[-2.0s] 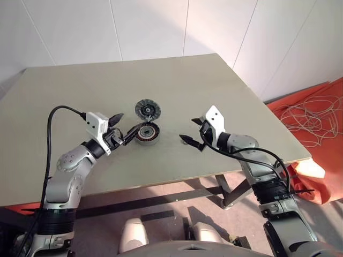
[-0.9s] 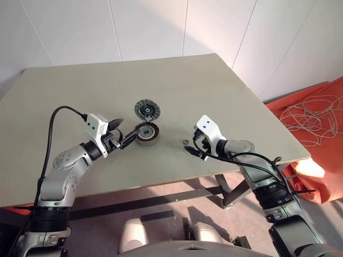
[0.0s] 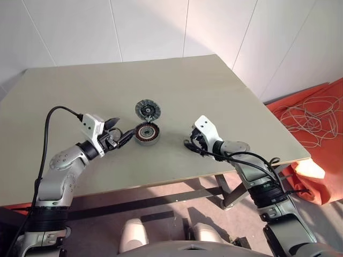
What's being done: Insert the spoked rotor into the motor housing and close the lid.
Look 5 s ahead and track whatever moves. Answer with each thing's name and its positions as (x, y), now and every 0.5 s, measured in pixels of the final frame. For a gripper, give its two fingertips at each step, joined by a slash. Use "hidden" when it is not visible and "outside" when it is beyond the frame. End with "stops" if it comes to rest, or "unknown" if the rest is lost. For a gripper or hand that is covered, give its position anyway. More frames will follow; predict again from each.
small metal bearing: (186, 142) (187, 141) (172, 126) (145, 130) (145, 130) (145, 130) stops
left gripper: (120, 118)/(135, 130) (118, 118)/(134, 129) (116, 117)/(133, 127) (105, 115)/(124, 124) (101, 117)/(120, 125) stops
right gripper: (184, 143)/(190, 137) (185, 142)/(188, 138) (171, 128)/(174, 124) (143, 131)/(146, 127) (144, 132)/(146, 128) (143, 132)/(146, 128) (142, 132)/(145, 129) (141, 134)/(144, 128) (137, 139)/(146, 123) (136, 137)/(146, 120) (139, 134)/(145, 121)

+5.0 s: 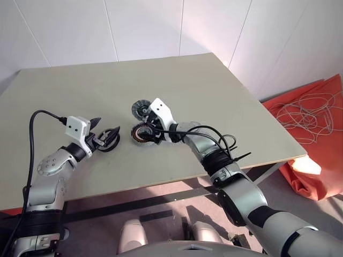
right gripper: (138, 134)/(145, 121) (143, 130)/(145, 126) (142, 130)/(143, 127) (140, 133)/(141, 130) (140, 133)/(142, 129) (142, 131)/(144, 128) (140, 130)/(142, 128) (138, 127)/(140, 124) (139, 126)/(141, 124) (140, 130)/(141, 127) (140, 125)/(141, 122)

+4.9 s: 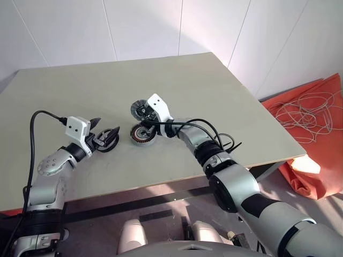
left gripper: (101, 118)/(120, 127) (101, 118)/(120, 127) (101, 118)/(120, 127) (100, 119)/(119, 128) (100, 119)/(119, 127) (99, 118)/(118, 127) (86, 123)/(106, 129) (80, 133)/(99, 134) (83, 145)/(97, 141) (97, 148)/(105, 141) (114, 143)/(118, 137)
right gripper: (140, 124)/(141, 121) (140, 131)/(141, 128) (139, 124)/(140, 121) (140, 131)/(141, 128) (140, 131)/(141, 129) (140, 132)/(141, 129) (145, 124)/(146, 122) (157, 123)/(158, 121) (160, 124)/(161, 122) stops

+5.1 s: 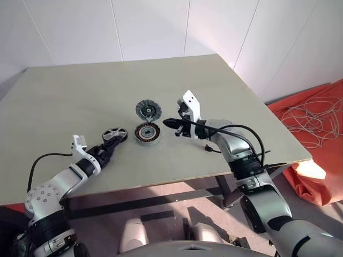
spoked rotor: (115, 136) (115, 136) (114, 137) (121, 132) (130, 126) (142, 132) (147, 132) (148, 130) (147, 128) (147, 128) (150, 130)
left gripper: (117, 142)/(121, 137) (113, 146)/(114, 131) (107, 142)/(108, 135) (113, 138)/(114, 131) (121, 133)/(122, 126) (132, 137)/(135, 130) (137, 137)/(139, 130) (138, 134)/(140, 127) (137, 133)/(140, 126) (138, 133)/(141, 126) (143, 127)/(147, 122)
right gripper: (163, 123)/(163, 121) (171, 124)/(171, 122) stops

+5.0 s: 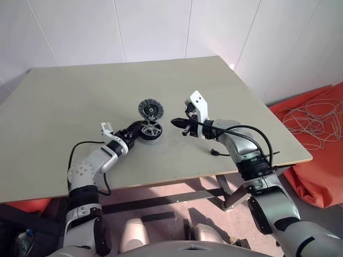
spoked rotor: (150, 130) (143, 131) (125, 130) stops
motor housing with copper coils: (150, 133) (145, 134) (126, 133) stops
round dark motor lid: (151, 110) (143, 110) (128, 110) stops
left gripper: (143, 127)/(147, 122) (131, 130)/(135, 124) (112, 127)/(115, 122) (116, 124)/(118, 119) (119, 121)/(120, 116) (122, 122)/(124, 118) (122, 127)/(123, 123) (122, 125)/(124, 121) (118, 124)/(120, 120) (95, 123)/(94, 119) (107, 126)/(107, 123)

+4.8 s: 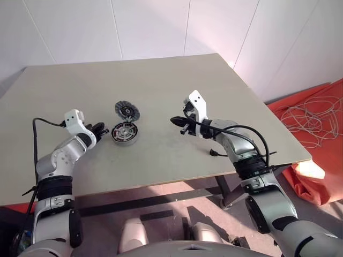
spoked rotor: (125, 132) (125, 132) (129, 132) (140, 134) (151, 136) (151, 137) (149, 137) stops
motor housing with copper coils: (125, 134) (125, 134) (129, 134) (140, 136) (151, 138) (152, 139) (150, 139) stops
round dark motor lid: (128, 111) (128, 111) (131, 111) (142, 113) (155, 115) (156, 116) (154, 116) (155, 116) (155, 116) (152, 116) (152, 116)
left gripper: (104, 126)/(103, 123) (113, 126)/(112, 124) (118, 127)/(117, 124) (129, 129)/(129, 126) (141, 130)/(140, 127) (130, 133)/(130, 130) (123, 134)/(123, 131) (126, 133)/(126, 131) (128, 132)/(128, 130) (133, 135)/(133, 133) (134, 138)/(134, 134)
right gripper: (170, 120)/(171, 119) (170, 120)/(171, 119) (171, 119)/(171, 117) (171, 118)/(172, 116) (171, 118)/(172, 116) (180, 119)/(181, 117) (160, 114)/(161, 112) (153, 126)/(153, 115) (162, 151)/(157, 132) (160, 154)/(154, 135) (162, 156)/(155, 139)

